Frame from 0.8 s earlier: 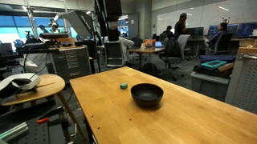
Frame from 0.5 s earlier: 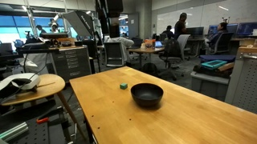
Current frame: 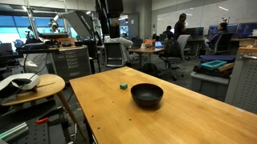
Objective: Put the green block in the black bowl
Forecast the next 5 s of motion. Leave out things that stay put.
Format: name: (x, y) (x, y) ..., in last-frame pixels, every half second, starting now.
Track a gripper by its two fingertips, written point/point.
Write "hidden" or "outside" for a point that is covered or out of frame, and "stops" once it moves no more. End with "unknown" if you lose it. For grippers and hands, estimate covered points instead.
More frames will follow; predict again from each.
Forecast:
gripper: (115, 37)/(107, 35) (114, 45)/(105, 41) (121, 52)/(109, 50) (117, 62)/(106, 59) (117, 67)/(106, 64) (120, 72)/(108, 69) (123, 76)/(112, 74) (124, 81)/(113, 78) (124, 84)/(113, 81) (125, 85)/(114, 83) (126, 85)/(117, 83)

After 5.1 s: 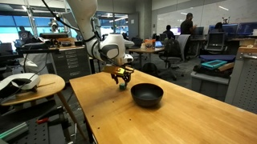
green block: (122, 86) (122, 86) (126, 83) (138, 76) (147, 75) (145, 82) (146, 91) (150, 97) stops
gripper: (126, 85)/(117, 84) (125, 85)/(120, 84) (129, 83)/(124, 82) (141, 76)/(136, 75) (152, 75)/(147, 73) (150, 82)/(144, 80) (151, 91)/(146, 88) (155, 98)/(149, 94) (163, 95)/(152, 88) (169, 89)/(155, 83) (164, 81)/(150, 77)

